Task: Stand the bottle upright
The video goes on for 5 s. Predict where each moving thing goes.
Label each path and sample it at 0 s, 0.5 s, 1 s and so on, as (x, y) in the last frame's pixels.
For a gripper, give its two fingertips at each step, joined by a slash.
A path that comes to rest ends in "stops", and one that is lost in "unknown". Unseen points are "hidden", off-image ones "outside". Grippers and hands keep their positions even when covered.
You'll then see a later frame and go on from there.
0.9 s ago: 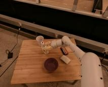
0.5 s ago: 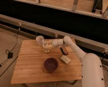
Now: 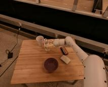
clear plastic bottle: (47, 45) (47, 47) (47, 47) (48, 47) (48, 46) stops
robot's right gripper: (46, 45)/(46, 44) (47, 46)/(47, 45) (46, 49)/(47, 44) (46, 50)/(47, 43) (47, 50)/(47, 43) (47, 49)/(48, 43) (47, 46)/(48, 38) (46, 43)/(46, 34) (45, 41)/(42, 32) stops

